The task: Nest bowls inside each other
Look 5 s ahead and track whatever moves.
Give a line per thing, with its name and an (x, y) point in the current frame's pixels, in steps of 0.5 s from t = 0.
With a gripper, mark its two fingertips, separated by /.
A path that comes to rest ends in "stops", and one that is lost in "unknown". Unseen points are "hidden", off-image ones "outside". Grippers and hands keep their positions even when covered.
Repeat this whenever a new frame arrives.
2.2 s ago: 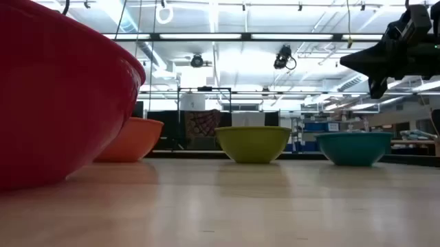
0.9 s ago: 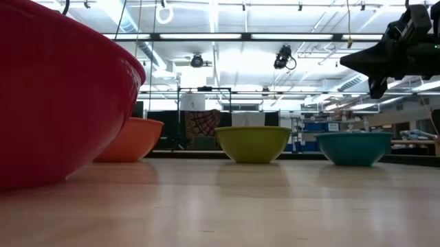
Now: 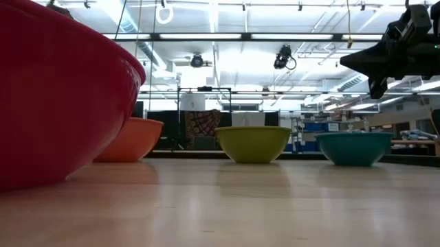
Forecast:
red bowl: (58, 97) (58, 97) (58, 97) (58, 97) (58, 97) (58, 97) (58, 97) (58, 97) (60, 98) (115, 100) (207, 102)
left gripper: (115, 52)/(115, 56) (120, 37)/(117, 49) (120, 35)/(116, 49) (119, 32)/(116, 48) (119, 29)/(115, 47) (104, 10)/(110, 27) (94, 25)/(98, 43) (97, 36)/(99, 52) (99, 38)/(101, 53) (101, 39)/(102, 53) (103, 40)/(104, 52)
right gripper: (340, 60)/(340, 62) (340, 60)/(340, 62) (339, 63)/(339, 66) (338, 66)/(338, 69) (336, 69)/(336, 72) (259, 32)/(260, 35) (182, 54)/(187, 66) (132, 74)/(141, 95) (122, 94)/(127, 106) (164, 99)/(166, 104) (231, 92)/(233, 96)

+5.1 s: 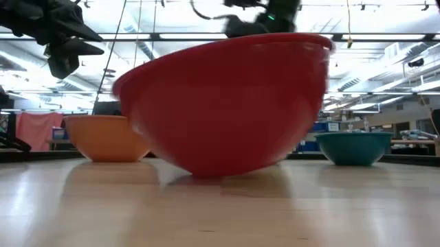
red bowl: (225, 103) (259, 112) (267, 115) stops
orange bowl: (113, 138) (113, 138) (113, 138) (113, 138) (113, 138) (113, 138) (112, 138) (111, 138) (132, 119) (165, 87) (222, 46)
left gripper: (103, 40)/(104, 52) (111, 47)/(111, 58) (125, 55)/(123, 66) (129, 59)/(126, 70) (127, 61)/(124, 72) (125, 63)/(122, 74) (125, 61)/(122, 73) (124, 60)/(122, 72) (129, 48)/(127, 61) (137, 27)/(136, 42) (147, 17)/(146, 31)
right gripper: (244, 91)/(246, 95) (290, 100)/(294, 106) (280, 88)/(290, 98) (236, 86)/(250, 97) (180, 101)/(197, 110) (158, 116)/(172, 123) (158, 123)/(167, 129) (157, 123)/(163, 130) (171, 107)/(176, 113) (196, 81)/(201, 85) (244, 32)/(248, 35)

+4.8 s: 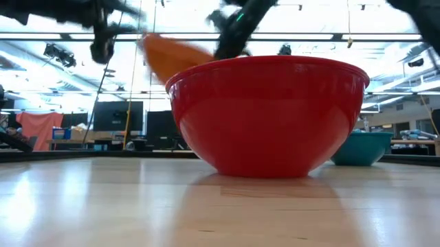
red bowl: (267, 115) (267, 115) (268, 115) (270, 116) (270, 116) (270, 116) (270, 116) (276, 111) (285, 104) stops
orange bowl: (186, 67) (259, 24) hidden hidden hidden hidden hidden hidden hidden hidden hidden
lime green bowl: hidden hidden hidden hidden hidden hidden hidden hidden (266, 52) (292, 19) hidden
left gripper: (142, 14)/(141, 30) (154, 23)/(154, 34) (163, 42)/(161, 53) (168, 68)/(164, 77) (165, 86)/(159, 95) (151, 113)/(144, 121) (145, 124)/(138, 132) (145, 126)/(137, 133) (145, 127)/(137, 134) (147, 128)/(140, 134) (148, 128)/(141, 135)
right gripper: (211, 64)/(215, 68) (277, 18)/(282, 21) (278, 90)/(286, 93) (279, 87)/(297, 92) (286, 95)/(303, 98) (278, 119)/(295, 122) (277, 128)/(285, 130) (284, 103)/(288, 106) (294, 65)/(299, 68) outside (297, 75)/(304, 77)

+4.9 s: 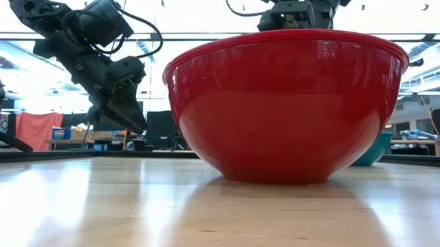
right gripper: (292, 74)/(298, 77) (314, 76)/(329, 79) (336, 105)/(351, 108) (342, 123)/(348, 126) (318, 81)/(324, 84) (307, 83)/(316, 86) (300, 84)/(312, 88) outside outside outside outside

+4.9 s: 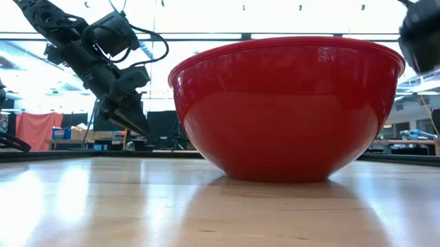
left gripper: (151, 130)/(146, 136) (155, 126)/(150, 131) (152, 128)/(146, 134) (159, 117)/(149, 124) (178, 54)/(174, 64) outside (133, 17)/(133, 19) (133, 43)/(133, 45) (131, 60)/(130, 63) (123, 55)/(122, 58) (122, 60)/(121, 62)
right gripper: outside (318, 74)/(323, 78) (308, 98)/(315, 101) (309, 85)/(322, 89) (311, 43)/(333, 44) outside outside (339, 30)/(340, 33) (353, 40)/(353, 43) (354, 40)/(355, 43) (359, 43)/(360, 46)

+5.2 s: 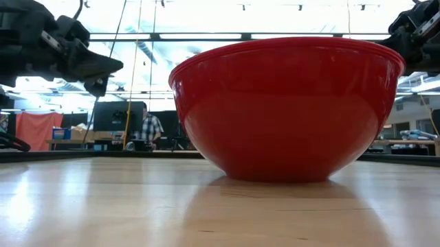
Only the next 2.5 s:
left gripper: (124, 64)/(123, 67) (120, 39)/(120, 42) (118, 46)/(118, 49) (116, 54)/(115, 56) stops

